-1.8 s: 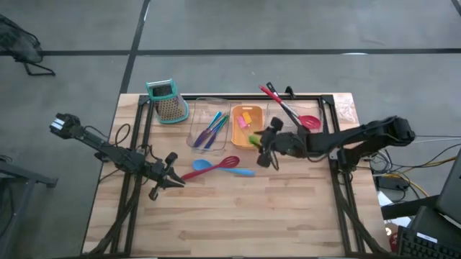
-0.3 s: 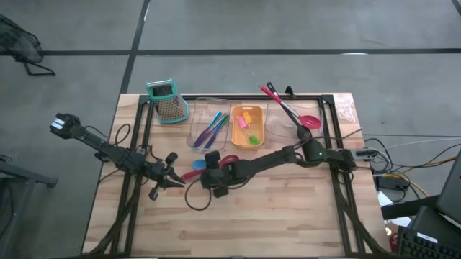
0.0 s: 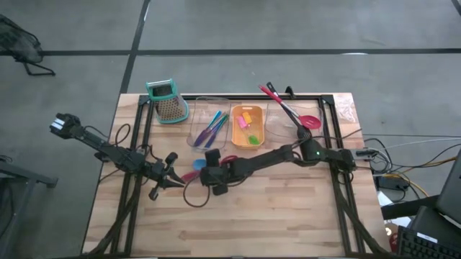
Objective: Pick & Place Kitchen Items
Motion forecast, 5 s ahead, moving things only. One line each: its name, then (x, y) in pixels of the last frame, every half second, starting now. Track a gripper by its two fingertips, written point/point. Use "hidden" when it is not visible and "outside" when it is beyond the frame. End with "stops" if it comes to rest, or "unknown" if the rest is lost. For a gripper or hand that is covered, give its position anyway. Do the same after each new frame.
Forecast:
red slotted spoon: (213, 167) (212, 167) (210, 170) (223, 157) (243, 141) (268, 124) (277, 123) (286, 122) (291, 122) stops
robot's right gripper: (208, 173)/(207, 166) (210, 170)/(209, 167) (208, 172)/(208, 170) (215, 164)/(215, 162) (237, 143)/(237, 141) (268, 121)/(270, 119) (283, 113)/(285, 111) (287, 115)/(289, 113) (285, 117)/(289, 113) (260, 131)/(263, 127) (230, 163)/(231, 157)

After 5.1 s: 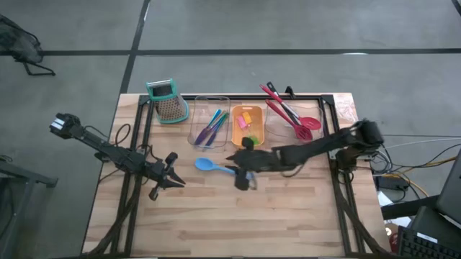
blue spoon: (222, 168) (222, 168) (222, 168) (221, 170) (221, 171) (231, 160) (261, 125) (282, 114) (283, 116) stops
robot's right gripper: (226, 165)/(227, 159) (219, 177)/(221, 165) (217, 176)/(218, 166) (220, 174)/(221, 167) (220, 174)/(221, 173) (227, 160)/(228, 159) (262, 125)/(264, 123) (282, 113)/(283, 112) (285, 117)/(287, 115) (281, 121)/(285, 117) (265, 130)/(270, 122)

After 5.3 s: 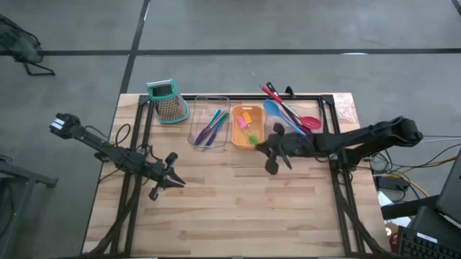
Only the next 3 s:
robot's left gripper: (185, 183)/(183, 185) (185, 183)/(183, 185) (186, 169)/(185, 172) (177, 166)/(177, 168) stops
robot's right gripper: (254, 147)/(255, 144) (266, 154)/(266, 154) (283, 154)/(283, 154) (291, 156)/(291, 156) stops

